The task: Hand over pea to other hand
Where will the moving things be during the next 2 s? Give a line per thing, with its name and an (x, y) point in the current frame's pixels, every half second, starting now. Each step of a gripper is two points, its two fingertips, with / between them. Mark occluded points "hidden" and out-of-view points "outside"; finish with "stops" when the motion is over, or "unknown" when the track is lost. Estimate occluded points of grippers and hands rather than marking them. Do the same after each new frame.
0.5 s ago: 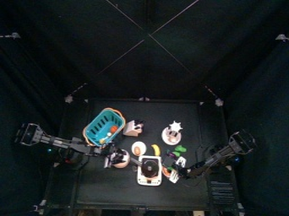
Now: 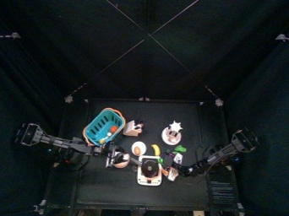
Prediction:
green pea pod: (161, 161) (152, 155) (150, 153) stops
robot's left gripper: (128, 152)/(126, 162) (137, 148)/(138, 157) (144, 147)/(146, 154) (148, 148)/(152, 156) (149, 149)/(152, 155)
robot's right gripper: (162, 167)/(164, 160) (153, 161)/(155, 154) (150, 159)/(153, 152) stops

